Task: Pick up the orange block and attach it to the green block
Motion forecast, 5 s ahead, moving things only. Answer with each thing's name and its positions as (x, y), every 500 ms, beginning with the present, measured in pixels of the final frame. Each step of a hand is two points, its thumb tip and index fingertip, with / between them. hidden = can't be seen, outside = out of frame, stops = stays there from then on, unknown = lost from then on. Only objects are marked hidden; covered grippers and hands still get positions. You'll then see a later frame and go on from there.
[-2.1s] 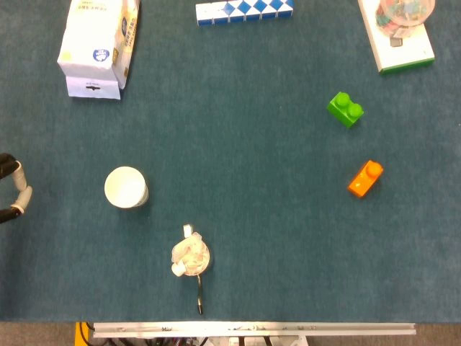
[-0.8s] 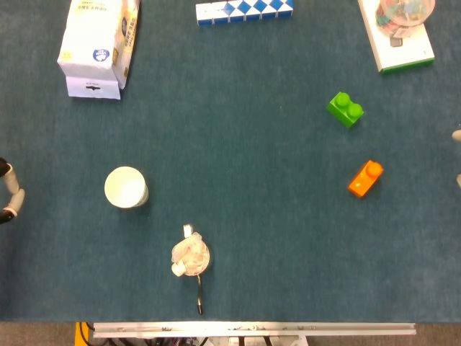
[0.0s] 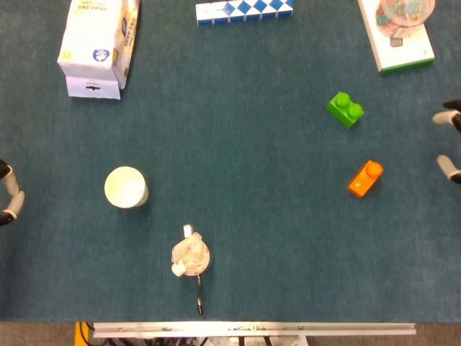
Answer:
orange block: (365, 179) (365, 179) (365, 179) (365, 179) (365, 179) (365, 179) (365, 179) (365, 180) (365, 181) (377, 157) (386, 130)
left robot hand: (22, 192)/(15, 193) (19, 193)/(13, 194) (19, 192)/(13, 193) (17, 192)/(10, 193) (13, 192)/(7, 193) (10, 191)/(4, 192) stops
right robot hand: (440, 158)/(434, 119) (411, 165)/(397, 132) (413, 177)/(394, 150) (401, 181)/(382, 155) (393, 182)/(373, 157) (387, 183)/(367, 158) (381, 184)/(361, 161) (378, 185)/(361, 164) (377, 185)/(363, 166) (389, 164)/(376, 142) (399, 138)/(387, 115)

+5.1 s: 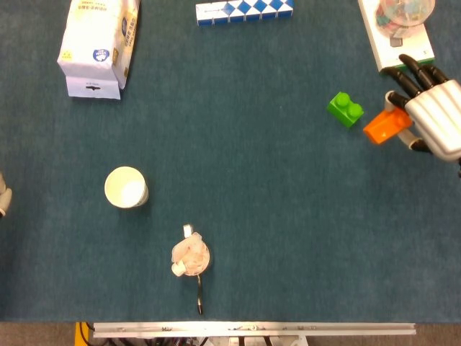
orange block: (388, 125) (377, 113) (363, 110) (356, 112) (354, 115) (352, 116) stops
left robot hand: (9, 190)/(3, 190) (2, 184)/(0, 185) outside outside outside outside outside outside outside outside (9, 174)/(2, 174)
right robot hand: (401, 133)/(389, 109) (389, 120)/(376, 97) (374, 116)/(362, 94) (368, 117)/(356, 96) (365, 120)/(354, 99) (362, 121)/(351, 100) (363, 121)/(352, 101) (363, 121)/(353, 100) (363, 121)/(345, 92) (367, 121)/(339, 77) (413, 124)/(399, 65)

